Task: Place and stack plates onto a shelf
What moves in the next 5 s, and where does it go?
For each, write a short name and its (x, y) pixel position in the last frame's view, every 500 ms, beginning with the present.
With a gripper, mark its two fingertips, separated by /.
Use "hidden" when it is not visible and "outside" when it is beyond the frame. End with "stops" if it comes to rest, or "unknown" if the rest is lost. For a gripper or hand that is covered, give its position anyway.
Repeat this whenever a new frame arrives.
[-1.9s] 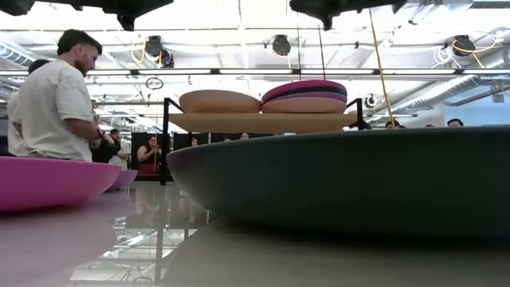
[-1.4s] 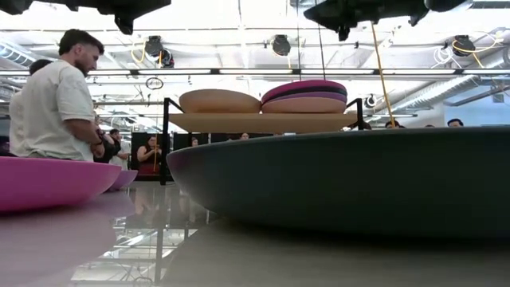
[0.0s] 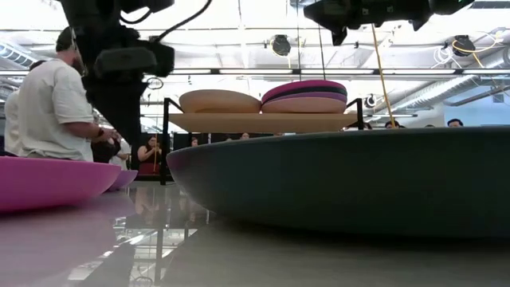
purple plate: (89, 179) (89, 179) (89, 179) (89, 179) (110, 179) (64, 115) (163, 60) (218, 73) (222, 90) (222, 97) (222, 97)
robot's left gripper: (135, 145)/(138, 145) (127, 159)/(133, 159) (125, 161)/(131, 160) (125, 179)/(131, 181) (120, 180)/(121, 181) (99, 113)/(99, 113) (183, 40)/(183, 40) (221, 66)/(221, 66) (227, 86)/(227, 86) (221, 80)/(222, 81) (218, 7)/outside
robot's right gripper: (306, 11)/(305, 15) (306, 14)/(305, 17) (306, 15)/(305, 18) (307, 19)/(306, 22) (307, 19)/(306, 22) (307, 18)/(306, 21) (307, 18)/(306, 21) (308, 17)/(307, 21) (309, 21)/(308, 25) (309, 22)/(308, 26) (344, 57)/(340, 61)

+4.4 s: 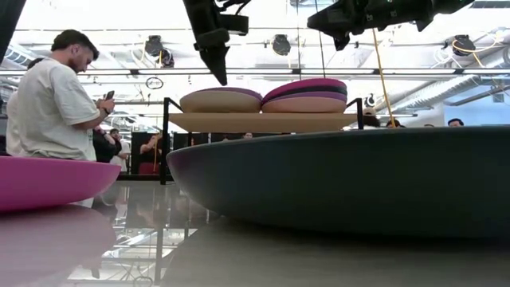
dark grey plate: (367, 182) (367, 182) (367, 182) (367, 182) (367, 182) (369, 182) (371, 182) (371, 182) (375, 126) (388, 150) (402, 174)
robot's left gripper: (225, 85)/(226, 85) (217, 21)/(221, 16) outside (216, 0)/outside (217, 6)/outside (216, 9)/outside (216, 8)/outside (216, 8)/outside (216, 9)/outside (216, 9)/outside (217, 3)/outside
robot's right gripper: (309, 22)/(308, 25) (335, 45)/(332, 48) (374, 67)/(366, 71) (388, 99)/(371, 103) (369, 144)/(344, 152) (372, 172)/(351, 178) (369, 157)/(351, 169) (364, 176)/(348, 184) (365, 188)/(349, 194) (354, 189)/(352, 189) (329, 153)/(329, 153)

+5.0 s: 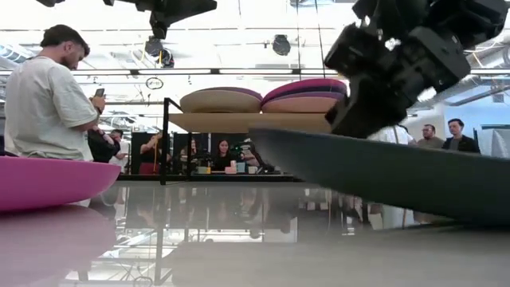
dark grey plate: (402, 174) (343, 45) (303, 39) (264, 32) (224, 26) (229, 76) (220, 96) stops
pink plate: (41, 183) (41, 183) (41, 183) (41, 183) (41, 183) (41, 183) (41, 183) (41, 183) (41, 183) (43, 177) (103, 126)
robot's left gripper: (217, 3)/outside (217, 2)/outside outside outside outside outside outside (160, 74)/(152, 62) (108, 154)/(93, 147) (94, 179)/(77, 172) (85, 168)/(84, 168)
robot's right gripper: (329, 153)/(329, 153) (305, 78)/(304, 78) (292, 48)/(292, 48) (281, 31)/(281, 31) (247, 35)/(247, 35) (252, 79)/(252, 79) (249, 60)/(251, 65) outside/(292, 7) (345, 6)/(337, 17) (352, 47)/(345, 56) (352, 42)/(345, 51)

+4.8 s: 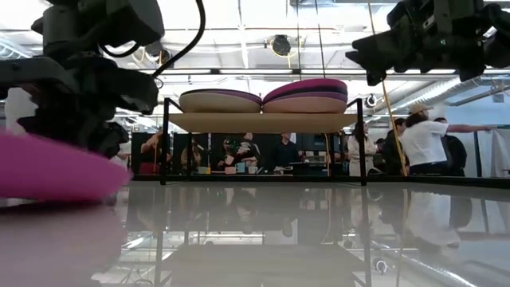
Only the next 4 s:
pink plate: (45, 168) (191, 63) (218, 75) (231, 85) (222, 93) stops
robot's left gripper: (80, 198)/(70, 196) (181, 68)/(181, 68) (189, 75)/(189, 75) (199, 82)/(207, 77) (166, 8)/outside (121, 10)/(121, 10) (110, 18)/(110, 18) (128, 49)/(128, 49) (132, 63)/(132, 63)
robot's right gripper: (352, 46)/(345, 54) (352, 37)/(345, 46) (352, 33)/(345, 42) (352, 36)/(345, 45) (355, 32)/(348, 40) (372, 37)/(364, 45) (388, 57)/(388, 61) (385, 75)/(385, 75) (383, 98)/(383, 98)

